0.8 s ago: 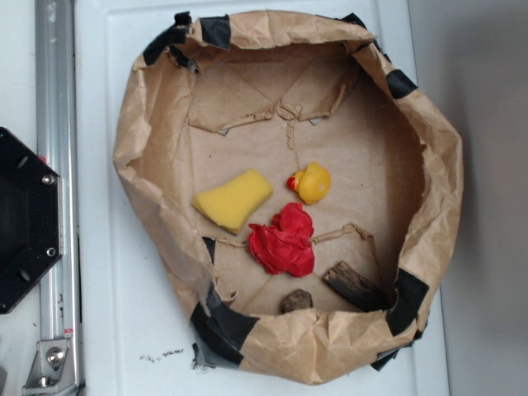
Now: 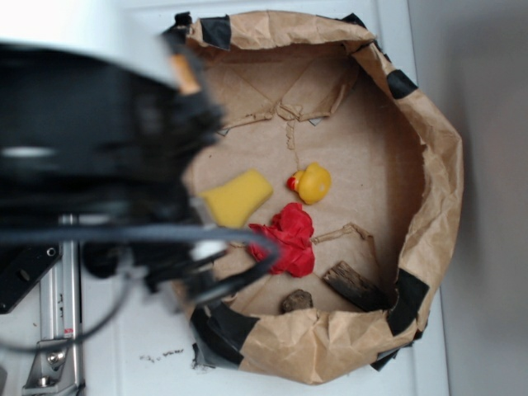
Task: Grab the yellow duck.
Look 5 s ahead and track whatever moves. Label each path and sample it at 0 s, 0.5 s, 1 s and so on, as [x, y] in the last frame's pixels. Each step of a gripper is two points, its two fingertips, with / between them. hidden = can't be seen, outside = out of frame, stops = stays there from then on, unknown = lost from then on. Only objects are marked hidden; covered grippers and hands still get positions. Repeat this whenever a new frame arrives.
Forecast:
yellow rubber duck: [311, 183] [311, 183] [311, 183] [311, 183] [310, 182] [309, 180] [309, 181] hidden [318, 133] stops
red crumpled paper: [283, 242] [283, 242] [283, 242] [283, 242] [283, 242] [283, 242] [283, 242] [282, 242] [274, 245] [273, 242] [275, 234]
black robot gripper: [142, 169]/[196, 239] [272, 130]/[325, 200] [272, 130]/[325, 200] [271, 136]/[319, 199] [267, 137]/[309, 195] [266, 135]/[304, 193] [276, 142]/[314, 199] [291, 158]/[330, 212] [282, 170]/[321, 223] [285, 147]/[326, 201] [297, 101]/[339, 158]

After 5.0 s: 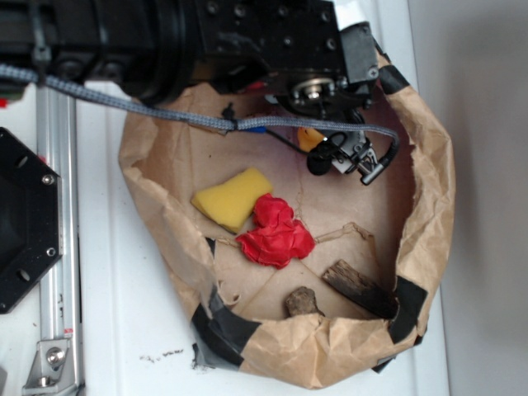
yellow rubber duck: [316, 135] [317, 134] [318, 134] [324, 134] [308, 139] [287, 145] [274, 145] [266, 144] [257, 144] [263, 129] [271, 79]
black robot gripper: [297, 101]/[339, 158] [292, 97]/[336, 153] [289, 95]/[335, 150] [309, 104]/[348, 153] [295, 112]/[332, 160] [273, 119]/[311, 167] [260, 123]/[298, 168] [253, 129]/[288, 165] [244, 131]/[276, 163] [252, 114]/[285, 150] [261, 54]/[299, 106]

